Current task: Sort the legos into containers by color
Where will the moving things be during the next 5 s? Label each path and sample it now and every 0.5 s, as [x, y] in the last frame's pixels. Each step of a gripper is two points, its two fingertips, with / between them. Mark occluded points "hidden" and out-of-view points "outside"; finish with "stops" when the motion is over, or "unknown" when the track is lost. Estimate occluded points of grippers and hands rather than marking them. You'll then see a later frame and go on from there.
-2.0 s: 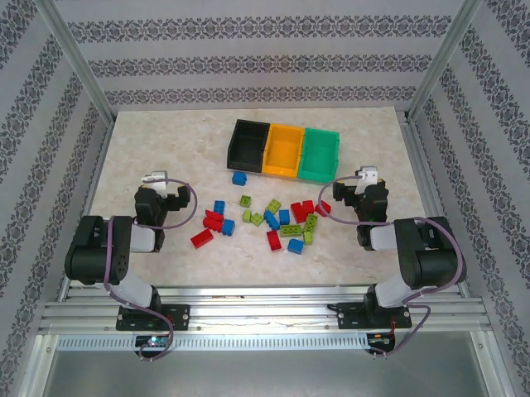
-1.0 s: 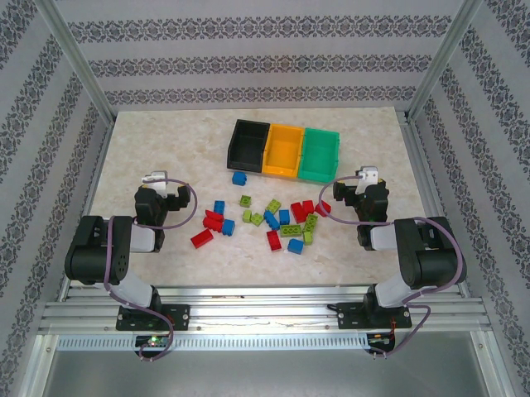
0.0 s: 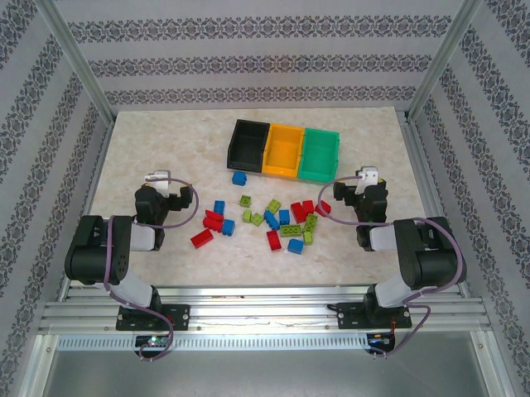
small blue brick: [284, 217] [284, 217] [284, 217] hidden hidden [283, 218] hidden hidden [326, 168] stops
robot's left gripper: [158, 183]/[186, 184] [142, 176]/[171, 172] [169, 182]/[191, 176] [194, 193]/[213, 188] [194, 192]/[213, 187] [194, 192]/[213, 187] [193, 190]/[212, 185] stops
robot's right gripper: [341, 178]/[370, 178] [350, 169]/[381, 172] [301, 193]/[316, 193] [284, 221]/[298, 218] [278, 219]/[293, 215] [278, 217]/[287, 215] [315, 152]/[324, 153] [306, 163]/[323, 164] [271, 212]/[286, 205] [268, 227]/[275, 223] [278, 200]/[283, 197]

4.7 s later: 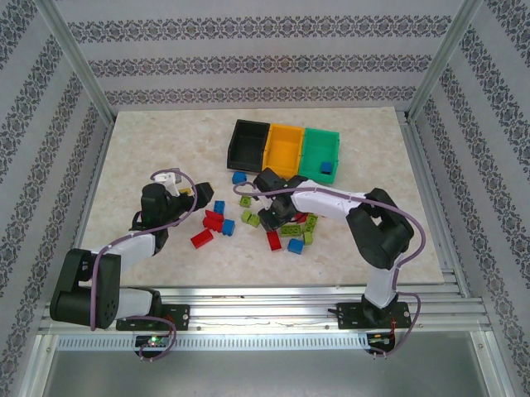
black bin: [248, 146] [248, 146] [248, 146] [246, 150] [241, 170] [233, 185] [236, 183] [239, 180] stops
yellow bin: [283, 151] [283, 151] [283, 151] [281, 156] [278, 173] [271, 179] [273, 177] [276, 175] stops
green bin: [319, 156] [319, 156] [319, 156] [318, 162] [315, 176] [308, 174] [310, 172] [313, 170] stops
small blue brick: [326, 168] [326, 168] [326, 168] hidden hidden hidden hidden hidden hidden hidden [316, 156]
small lime brick: [254, 220] [254, 220] [254, 220] [254, 220] [255, 220] [256, 222] [256, 226] [255, 229] stops
small lime brick: [245, 201] [245, 201] [245, 201] [245, 202] [247, 206] [251, 213] stops
small blue brick: [239, 178] [239, 178] [239, 178] [239, 182] [234, 201] [231, 219] stops
robot's right gripper: [268, 225]/[274, 222] [303, 170]/[309, 170] [310, 153]/[316, 154] [304, 174]/[310, 175] [305, 189]/[316, 190] [306, 187]/[323, 186] [310, 177]/[327, 177] [302, 168]/[319, 170] [278, 200]/[295, 195] [268, 220]/[285, 211] [267, 217]/[280, 210]

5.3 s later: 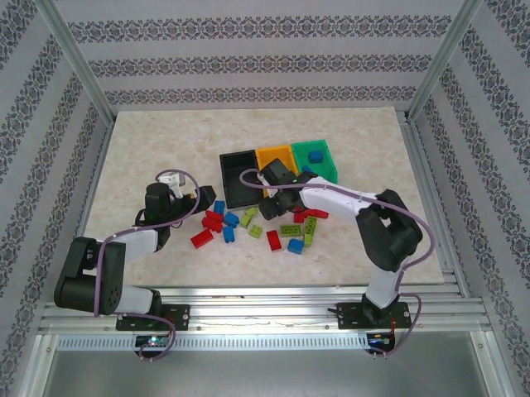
small red brick: [322, 212] [322, 212] [322, 212] [322, 212] [322, 212] [302, 203] [268, 190] [234, 176] stops
robot's right gripper: [267, 211]/[280, 205] [274, 174]/[291, 172] [289, 199]/[307, 197] [309, 209]/[326, 208] [316, 209]/[334, 210] [315, 207]/[325, 207] [255, 172]/[266, 169] [247, 188]/[263, 182] [250, 228]/[264, 217] [252, 238]/[262, 229] [254, 222]/[263, 217]

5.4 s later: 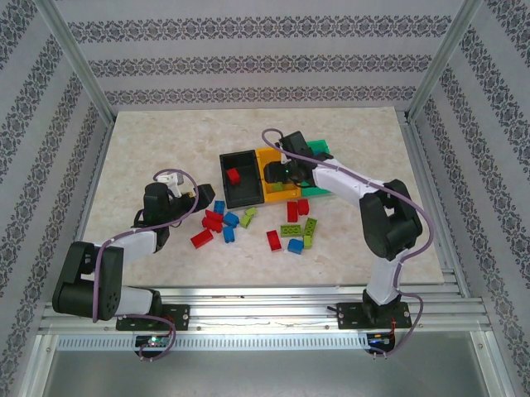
small lime brick: [245, 221] [245, 221] hidden hidden hidden hidden hidden [266, 166] [266, 166] [266, 165] hidden
robot's right gripper: [269, 175]/[285, 174] [248, 203]/[263, 198] [242, 227]/[257, 221] [235, 225]/[251, 219] [239, 225]/[248, 221] [256, 198]/[265, 196] [268, 163]/[283, 162] [249, 203]/[264, 197] [243, 217]/[258, 210] [245, 213]/[255, 208] [256, 191]/[267, 187]

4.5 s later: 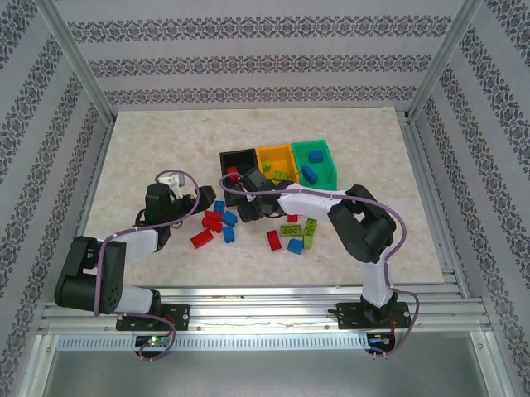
small lime brick: hidden [251, 211] [251, 211] hidden hidden hidden hidden [286, 182] [286, 182] [286, 182] hidden
robot's right gripper: [244, 213]/[255, 208] [256, 192]/[266, 189] [249, 202]/[262, 197] [242, 216]/[255, 209] [248, 212]/[255, 209] [283, 161]/[295, 159] [283, 192]/[299, 190] [305, 224]/[321, 224] [304, 226]/[312, 226] [295, 193]/[303, 193] [273, 153]/[287, 151]

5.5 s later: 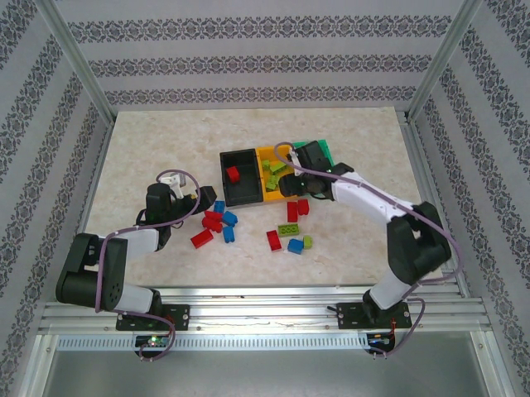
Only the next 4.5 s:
long lime brick: [288, 230] [288, 230] hidden hidden hidden hidden hidden [279, 171] stops
robot's right gripper: [284, 186]/[298, 183] [281, 225]/[299, 219] [280, 234]/[301, 227] [279, 234]/[298, 228] [279, 212]/[294, 208] [263, 166]/[282, 164] [281, 194]/[301, 191] [302, 237]/[317, 235] [300, 239]/[312, 238] [309, 236]/[314, 236]

